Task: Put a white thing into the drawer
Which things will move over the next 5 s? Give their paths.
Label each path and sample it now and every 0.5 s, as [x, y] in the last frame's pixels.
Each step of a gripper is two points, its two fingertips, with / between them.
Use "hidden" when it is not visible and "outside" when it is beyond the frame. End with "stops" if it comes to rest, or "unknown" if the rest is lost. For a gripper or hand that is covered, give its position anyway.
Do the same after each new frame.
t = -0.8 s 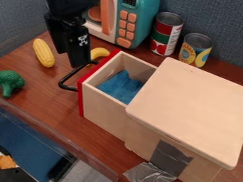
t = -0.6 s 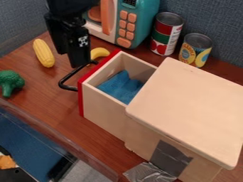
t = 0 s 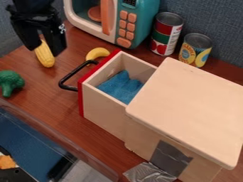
yellow toy corn cob: [44, 53] [44, 53] [44, 53] [44, 53] [47, 52] [51, 50] [50, 48] [46, 47] [58, 31] [91, 22] [110, 44]
black robot gripper: [35, 48]/[57, 54] [25, 46]/[54, 48] [16, 47]/[46, 46] [10, 53]/[40, 49] [21, 52]/[49, 46] [34, 51]/[60, 44] [37, 60]/[62, 56] [38, 61]/[56, 58] [51, 43]/[69, 40] [83, 35]/[105, 31] [102, 57]/[126, 53]

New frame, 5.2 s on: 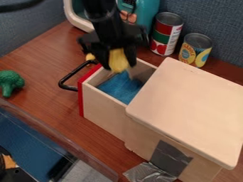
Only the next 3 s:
yellow toy corn cob: [117, 57] [126, 74] [123, 84] [122, 88] stops
black robot gripper: [109, 69]/[132, 66] [115, 84]/[140, 81] [109, 87]/[140, 84] [100, 78]/[133, 76] [78, 65]/[110, 68] [40, 36]/[71, 44] [19, 14]/[48, 22]

